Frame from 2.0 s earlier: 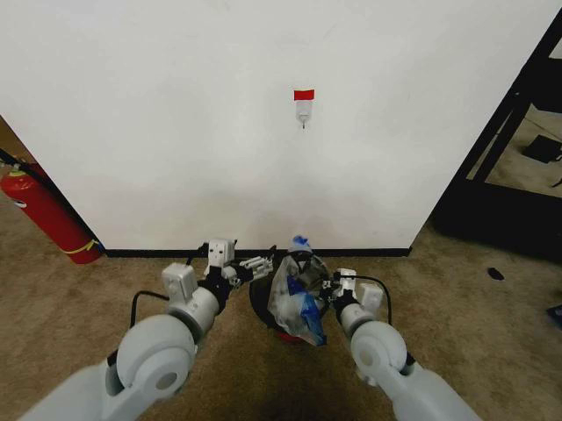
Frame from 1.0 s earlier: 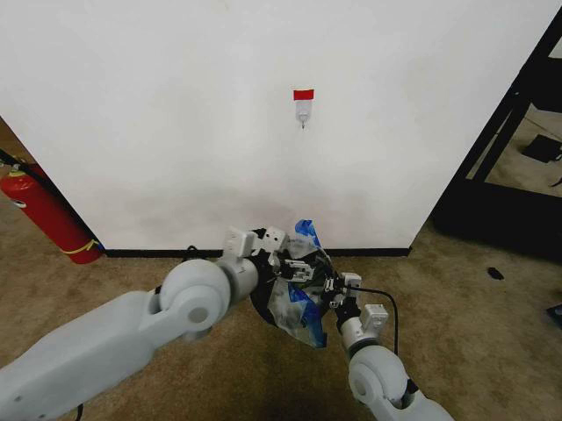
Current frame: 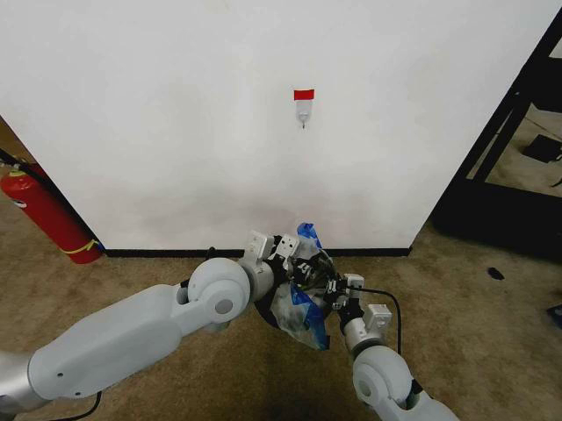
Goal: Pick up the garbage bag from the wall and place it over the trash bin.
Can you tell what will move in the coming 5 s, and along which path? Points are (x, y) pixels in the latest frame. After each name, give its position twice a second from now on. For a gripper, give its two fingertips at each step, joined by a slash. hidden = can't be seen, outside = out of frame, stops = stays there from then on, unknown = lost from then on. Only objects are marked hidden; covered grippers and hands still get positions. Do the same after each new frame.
translucent garbage bag with blue handles: (302, 289) (297, 279) (293, 269) (290, 261) (297, 262) (304, 264) (309, 267) stops
black and red trash bin: (293, 289) (293, 286) (293, 283) (293, 279) (300, 271) (306, 265) (311, 267) stops
robot's left gripper: (310, 263)/(313, 264) (296, 251)/(296, 251) (256, 236)/(256, 236) (228, 245)/(229, 245) (242, 267)/(242, 267) (247, 275)/(254, 277) (229, 254)/(257, 265) (264, 252)/(297, 275) (285, 269)/(313, 290) (285, 262)/(302, 274) (285, 275)/(291, 279)
robot's right gripper: (330, 269)/(330, 268) (334, 268)/(334, 268) (335, 265)/(335, 265) (333, 256)/(333, 256) (343, 250)/(343, 250) (346, 258)/(346, 258) (352, 261)/(352, 261) stops

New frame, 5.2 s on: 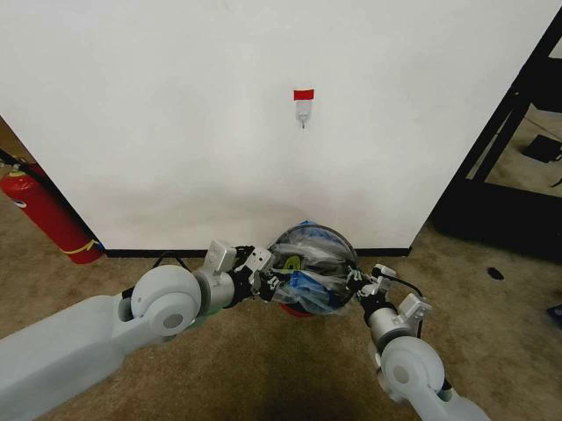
translucent garbage bag with blue handles: (311, 269) (309, 273) (307, 277) (305, 282) (305, 282) (312, 282) (314, 283) (314, 282) (316, 281) (318, 279) (313, 280)
robot's left gripper: (289, 277)/(289, 277) (288, 275)/(288, 275) (293, 319)/(293, 320) (292, 327)/(292, 327) (288, 329)/(289, 329) (271, 319)/(283, 328) (250, 286)/(282, 302) (274, 268)/(303, 282) (306, 260)/(315, 264) (322, 262)/(322, 263) (317, 272)/(317, 272)

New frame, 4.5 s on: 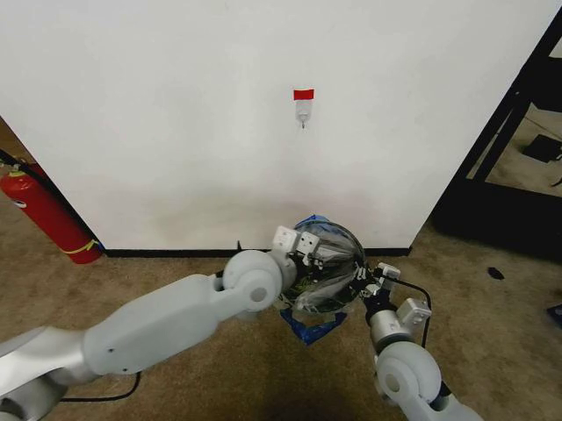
translucent garbage bag with blue handles: (318, 279) (313, 280) (308, 281) (308, 282) (308, 282) (308, 282) (309, 282) (310, 281) (309, 282) (303, 288) (293, 297)
black and red trash bin: (319, 269) (314, 272) (310, 274) (309, 275) (310, 275) (310, 274) (310, 274) (311, 274) (310, 276) (304, 282) (293, 292)
robot's left gripper: (322, 262)/(322, 263) (317, 272)/(317, 272) (318, 272)/(319, 272) (324, 276)/(324, 276) (316, 272)/(330, 280) (309, 269)/(336, 286) (296, 264)/(324, 280) (299, 259)/(328, 274) (303, 255)/(318, 261) (284, 236)/(294, 238) (175, 238)/(205, 237)
robot's right gripper: (358, 256)/(357, 255) (354, 257)/(354, 257) (351, 260)/(351, 260) (352, 260)/(351, 260) (350, 261)/(349, 261) (351, 261)/(351, 261) (352, 260)/(352, 260) (350, 260)/(349, 260) (352, 262)/(352, 262) (354, 272)/(353, 272) (335, 281)/(335, 281)

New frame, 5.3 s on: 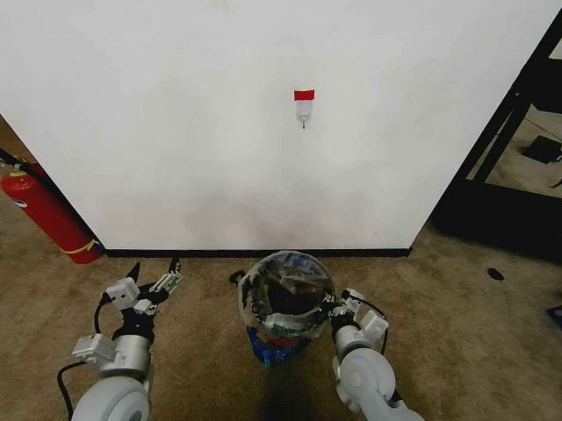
translucent garbage bag with blue handles: (285, 303) (282, 310) (284, 309) (284, 309) (284, 309) (280, 309) (275, 309) (270, 307) (267, 301) (264, 296) (264, 292)
black and red trash bin: (286, 299) (283, 304) (284, 303) (284, 303) (284, 304) (281, 304) (275, 304) (271, 301) (268, 296) (265, 291) (265, 286)
robot's left gripper: (140, 265)/(175, 254) (144, 268)/(179, 257) (157, 271)/(191, 261) (211, 287)/(244, 285) (229, 285)/(256, 286) (244, 296)/(255, 296) (245, 295)/(246, 295) (234, 287)/(235, 287) (224, 278)/(225, 278) (231, 278)/(233, 277) (230, 272)/(232, 271)
robot's right gripper: (327, 289)/(326, 289) (332, 294)/(322, 287) (342, 300)/(318, 286) (347, 302)/(323, 288) (344, 301)/(319, 287) (341, 302)/(316, 288) (337, 303)/(312, 290) (325, 296)/(301, 288) (326, 307)/(304, 299) (310, 323)/(287, 318) (305, 326)/(287, 329)

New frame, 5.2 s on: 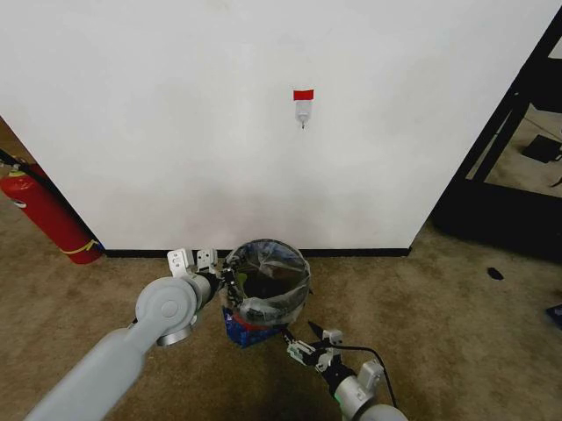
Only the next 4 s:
robot's right gripper: (308, 323)/(285, 327) (301, 325)/(281, 329) (290, 325)/(286, 325) (294, 329)/(294, 329) (298, 330)/(298, 330) (308, 330)/(294, 334) (351, 317)/(322, 320) (423, 290)/(384, 287) (417, 282)/(377, 282)

